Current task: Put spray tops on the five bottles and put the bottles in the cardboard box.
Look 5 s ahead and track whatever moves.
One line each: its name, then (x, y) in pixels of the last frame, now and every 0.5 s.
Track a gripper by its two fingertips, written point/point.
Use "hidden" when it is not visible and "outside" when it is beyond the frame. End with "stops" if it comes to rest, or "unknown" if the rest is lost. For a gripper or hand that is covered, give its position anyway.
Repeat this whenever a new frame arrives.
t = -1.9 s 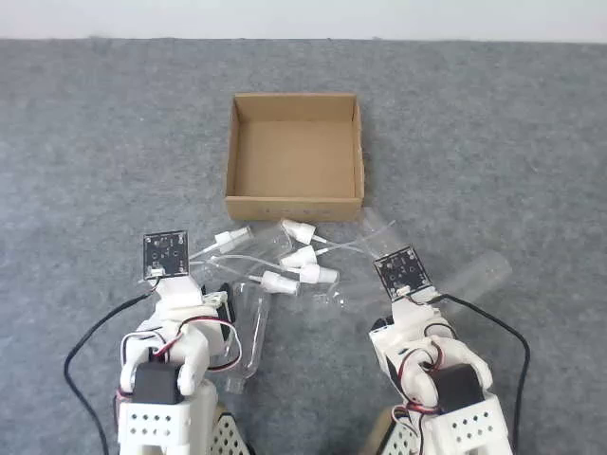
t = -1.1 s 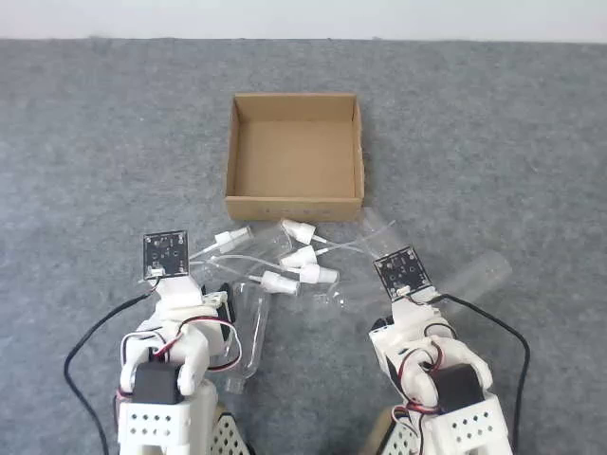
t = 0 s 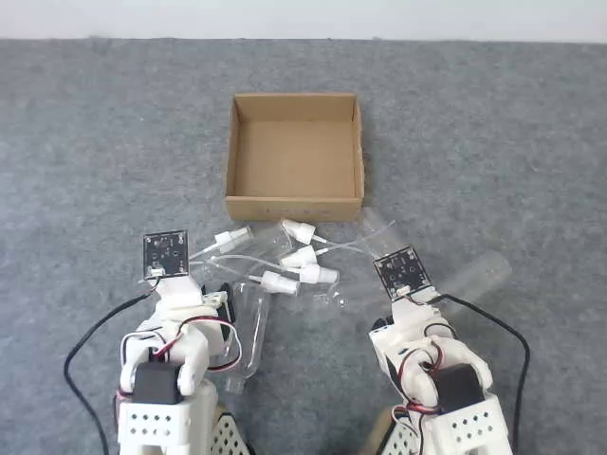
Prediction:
clear plastic bottle: (366, 298) (366, 298) (366, 298) (366, 298) (366, 298) (367, 293) (368, 289) (369, 287) stops
right gripper: (383, 318)/(395, 315) (383, 318)/(395, 315) (383, 318)/(395, 315) (383, 318)/(395, 315) (383, 318)/(395, 315) (383, 316)/(394, 312) (392, 303)/(403, 300) (415, 273)/(426, 272) (439, 244)/(450, 244) (437, 238)/(449, 239) (446, 258)/(457, 252)

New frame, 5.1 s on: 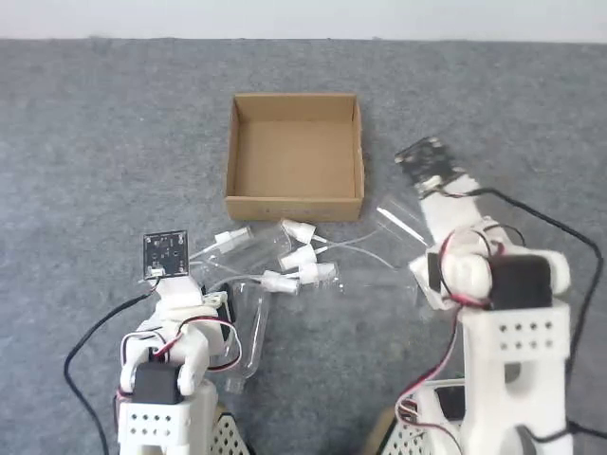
right gripper: (448, 262)/(458, 255) (456, 273)/(466, 260) (459, 284)/(466, 263) (456, 295)/(460, 265) (455, 303)/(456, 267) (460, 305)/(464, 266) (457, 304)/(473, 266) (454, 301)/(480, 268) (453, 298)/(488, 269) (452, 300)/(483, 266) (456, 302)/(478, 264)

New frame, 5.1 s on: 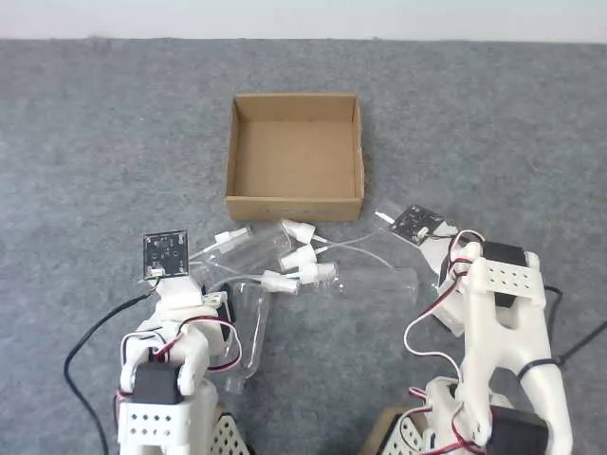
clear plastic bottle: (473, 280) (473, 281) (473, 282) (466, 280) (450, 274) (434, 268) (422, 261) (411, 254) (402, 247) stops
right gripper: (457, 302)/(477, 264) (458, 303)/(478, 265) (459, 303)/(479, 266) (453, 300)/(474, 264) (436, 293)/(463, 259) (419, 286)/(452, 253) (403, 275)/(442, 246) (388, 264)/(432, 239) (376, 255)/(425, 234) stops

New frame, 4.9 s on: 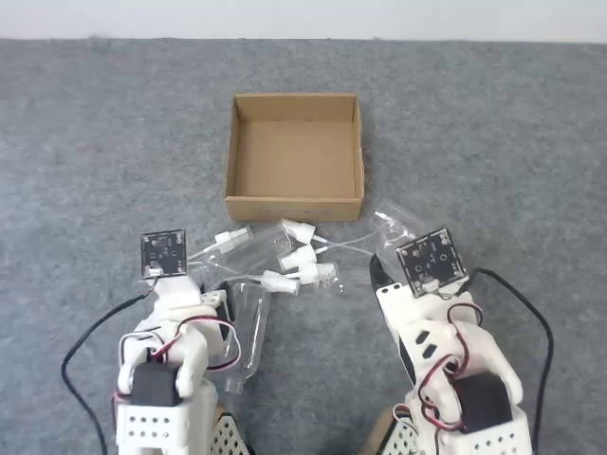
clear plastic bottle: (402, 247) (403, 248) (404, 248) (408, 249) (415, 250) (420, 251) stops
left gripper: (188, 288)/(202, 285) (165, 252)/(188, 252) (157, 233)/(184, 234) (186, 243)/(207, 248) (226, 257)/(241, 271) (254, 271)/(263, 290) (264, 275)/(271, 295) (266, 274)/(272, 295) (266, 274)/(273, 295) (267, 274)/(275, 294) (268, 268)/(278, 289)
right gripper: (374, 253)/(426, 236) (374, 253)/(424, 237) (375, 252)/(423, 237) (380, 250)/(428, 235) (390, 245)/(439, 233) (395, 242)/(445, 233) stops

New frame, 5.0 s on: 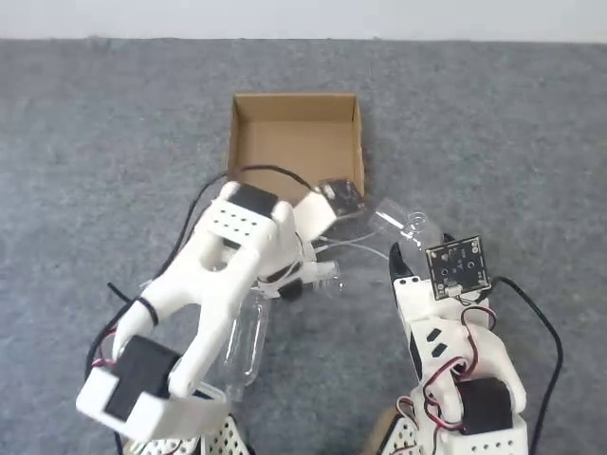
clear plastic bottle: (421, 251) (421, 251) (421, 251) (421, 251) (421, 251) (422, 250) (406, 248) (391, 245) (372, 248) (354, 256) (348, 259)
white spray top with tube: hidden hidden hidden hidden hidden hidden hidden hidden (230, 164) (233, 146) (251, 139)
left gripper: (268, 268)/(278, 289) (270, 277)/(282, 300) (271, 277)/(281, 299) (269, 278)/(275, 289) (269, 249)/(276, 261) (245, 214)/(258, 224) (233, 185)/(255, 191) (221, 157)/(253, 159) (212, 131)/(249, 128) (205, 111)/(244, 101) (217, 102)/(257, 86)
right gripper: (396, 242)/(446, 233) (396, 242)/(446, 233) (396, 242)/(446, 233) (396, 242)/(446, 233) (396, 242)/(446, 233) (396, 241)/(447, 235) (379, 237)/(428, 229) (362, 234)/(410, 223) (343, 238)/(389, 223) (325, 248)/(369, 230) (318, 251)/(361, 232)

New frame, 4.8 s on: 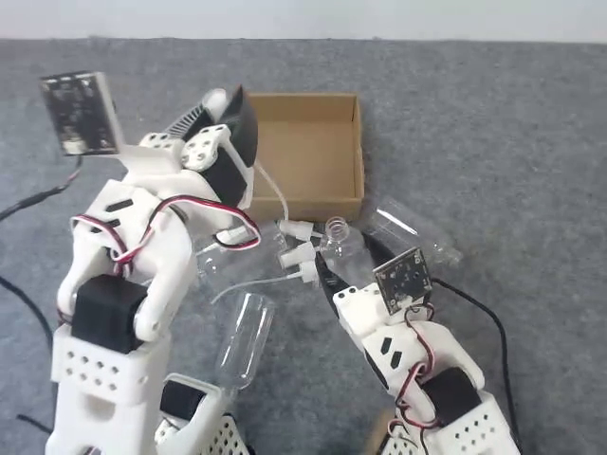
white spray top with tube: (237, 137) (272, 140) (270, 150) (275, 163) (301, 186) (316, 201) (321, 215) (328, 233) stops
left gripper: (202, 102)/(241, 85) (239, 102)/(281, 88) (237, 113)/(277, 99) (242, 128)/(282, 113) (277, 150)/(313, 142) (297, 168)/(331, 165) (310, 182)/(343, 185) (328, 195)/(360, 210) (325, 192)/(351, 205) (325, 190)/(343, 197) (328, 190)/(350, 199)

